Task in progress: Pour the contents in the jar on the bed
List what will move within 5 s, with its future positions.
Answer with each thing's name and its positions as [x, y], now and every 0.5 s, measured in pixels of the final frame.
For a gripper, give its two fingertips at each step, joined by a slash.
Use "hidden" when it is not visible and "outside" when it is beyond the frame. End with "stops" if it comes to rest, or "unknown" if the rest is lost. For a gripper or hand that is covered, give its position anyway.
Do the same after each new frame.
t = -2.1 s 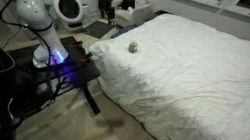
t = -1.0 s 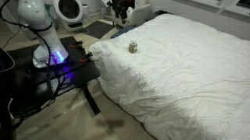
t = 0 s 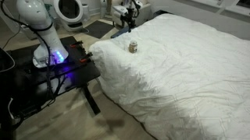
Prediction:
clear glass jar: [133, 47] [133, 47] [133, 47] [133, 47] [133, 47] [133, 47] [133, 47] [133, 47] [133, 47] [134, 48] [141, 44]
small brown food pieces: [133, 49] [133, 49] [133, 49] [133, 49] [133, 49] [133, 49] [133, 49] [133, 49] [133, 49] [134, 49] [141, 46]
gripper: [130, 32]/[123, 27] [134, 33]/[128, 28] [139, 35]/[132, 31] [139, 38]/[132, 34] [139, 40]/[132, 36] [138, 42]/[132, 38] [138, 44]/[132, 40] [137, 45]/[131, 41] [137, 46]/[131, 42] [136, 46]/[131, 43] [145, 43]/[140, 41]

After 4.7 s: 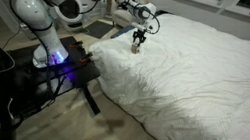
clear glass jar: [136, 48] [147, 41] [147, 31] [147, 21] [145, 11] hidden hidden hidden hidden hidden hidden
small brown food pieces: [135, 49] [147, 42] [147, 33] [147, 23] [146, 12] hidden hidden hidden hidden hidden [136, 51]
gripper: [138, 46]/[134, 43] [149, 40]/[144, 37] [150, 30]/[145, 28] [148, 21]/[143, 19] [143, 11]/[137, 11] outside outside outside outside outside outside

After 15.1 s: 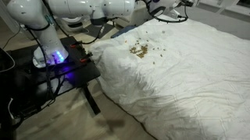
clear glass jar: [195, 2] [191, 7] [175, 2] hidden hidden [143, 4] [137, 10] [133, 16] [132, 20] [132, 25] [133, 31]
gripper: [192, 5]/[184, 3] [192, 7]/[184, 6] outside outside outside outside [141, 7]/[135, 4] [137, 12]/[131, 9] [135, 16]/[130, 14] [135, 23]/[130, 21] [137, 28]/[131, 27]

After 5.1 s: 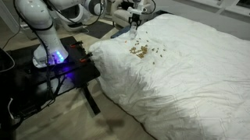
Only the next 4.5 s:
clear glass jar: [133, 33] [134, 36] [133, 38] [132, 38] [131, 37] [127, 31] [124, 28] [122, 27] [120, 29] [116, 34]
gripper: [136, 30]/[131, 28] [136, 34]/[131, 32] [136, 36]/[130, 34] [134, 38]/[129, 36] [132, 38]/[127, 35] [128, 31]/[124, 28] [124, 26]/[119, 23] [125, 25]/[120, 22] [122, 28]/[118, 24] [119, 34]/[114, 30]

